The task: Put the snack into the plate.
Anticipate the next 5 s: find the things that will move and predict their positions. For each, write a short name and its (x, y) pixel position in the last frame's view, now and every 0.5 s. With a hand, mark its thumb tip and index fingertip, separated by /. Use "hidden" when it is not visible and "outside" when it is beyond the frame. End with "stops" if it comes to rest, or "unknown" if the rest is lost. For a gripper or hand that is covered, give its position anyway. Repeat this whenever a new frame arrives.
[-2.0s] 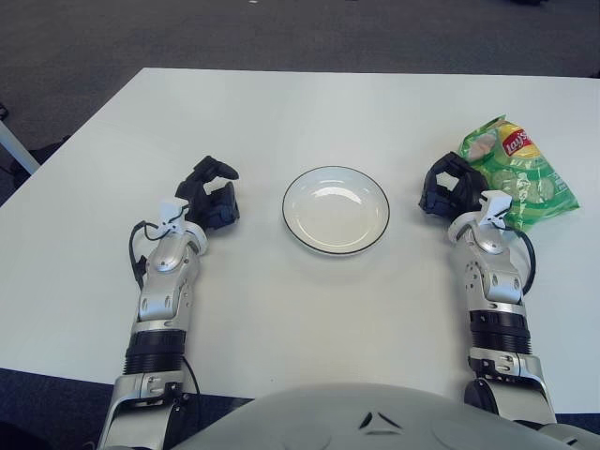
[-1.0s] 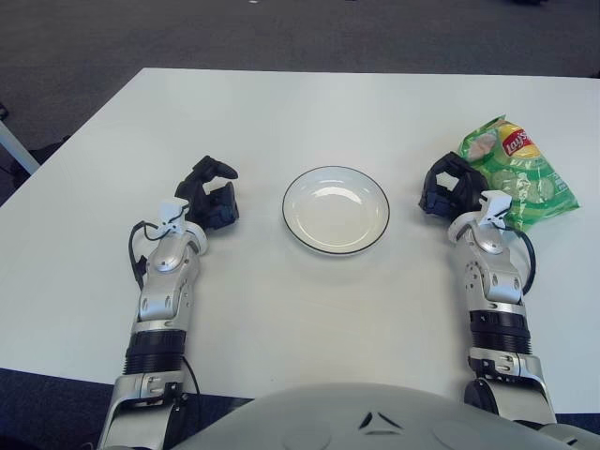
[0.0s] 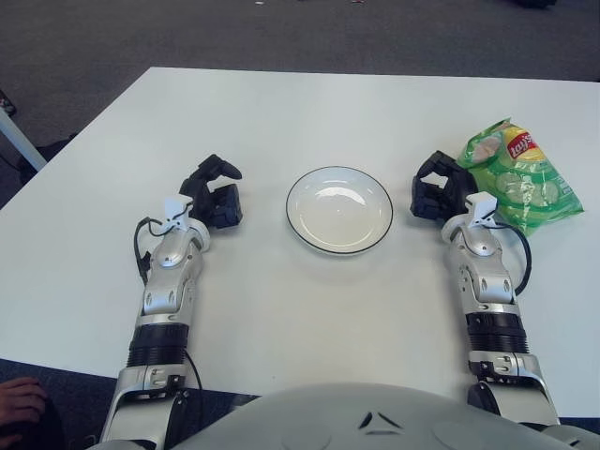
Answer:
right robot hand: (416, 178)/(418, 175) (419, 175)/(421, 172) (428, 169)/(432, 164) (455, 171)/(463, 161) (495, 161)/(503, 147) (517, 158)/(529, 137) (533, 157)/(550, 128) (538, 163)/(551, 121) (534, 170)/(540, 114) (525, 163)/(529, 108) (514, 154)/(517, 107)
human hand: (21, 437)/(39, 417) (4, 421)/(29, 401) (12, 410)/(35, 391) (17, 414)/(41, 394) (24, 423)/(46, 402) (30, 422)/(51, 403) (33, 420)/(53, 401) (33, 416)/(52, 398) (32, 411)/(50, 394) stops

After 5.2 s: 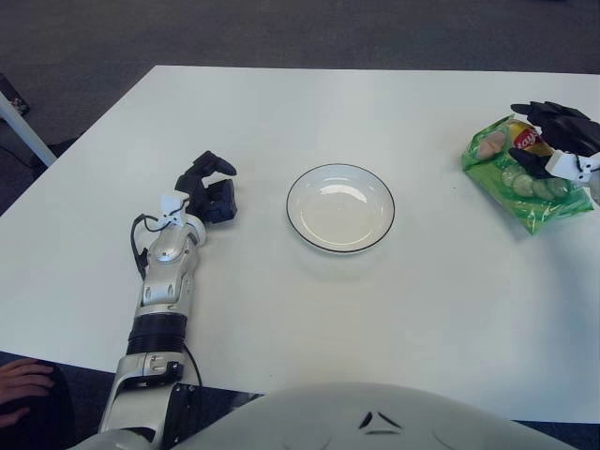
green Lay's chip bag: (525, 174) (520, 173) (508, 177) (506, 181) (512, 182) (518, 183) (524, 184) (532, 183) (529, 181) (524, 175) (511, 148)
right robot hand: (510, 151)/(512, 107) (492, 152)/(491, 108) (475, 171)/(469, 130) (472, 176)/(467, 137) (476, 177)/(474, 141) (480, 178)/(482, 146) (486, 178)/(490, 149) (496, 175)/(498, 148) (493, 173)/(494, 146) (487, 167)/(487, 142) (475, 138)/(474, 111)

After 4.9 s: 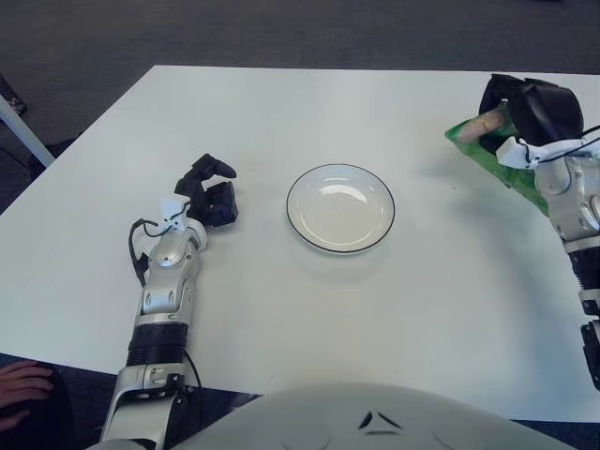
green Lay's chip bag: (517, 151) (488, 134) (451, 118) (418, 131) (385, 143) (365, 159) (354, 177) (355, 190) (361, 199) stops
left robot hand: (231, 183)/(235, 176) (230, 183)/(234, 175) (232, 182)/(236, 175) (233, 181)/(238, 174) (235, 181)/(240, 173) (237, 181)/(242, 172) (238, 181)/(242, 172) (239, 183)/(242, 172) (241, 187)/(243, 172) (243, 191)/(244, 173) (244, 192)/(245, 173)
right robot hand: (480, 141)/(480, 114) (453, 127)/(451, 99) (415, 113)/(410, 85) (386, 129)/(376, 102) (356, 144)/(342, 120) (338, 165)/(320, 143) (328, 190)/(307, 170) (330, 208)/(305, 188) (339, 221)/(305, 196) (346, 221)/(285, 173) (349, 207)/(272, 138)

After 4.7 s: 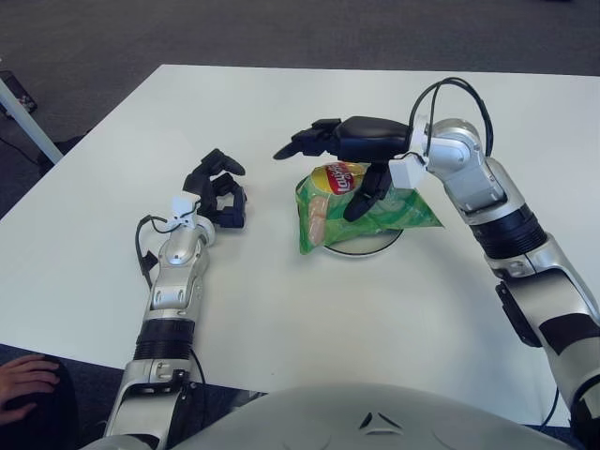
right robot hand: (347, 218)/(275, 157) (350, 200)/(271, 125) (372, 180)/(300, 104) (394, 166)/(331, 91) (415, 153)/(363, 84) (430, 129)/(396, 76) (445, 104)/(429, 68) (455, 103)/(455, 75) (451, 134)/(462, 105) (447, 169)/(459, 145) (444, 192)/(452, 173)

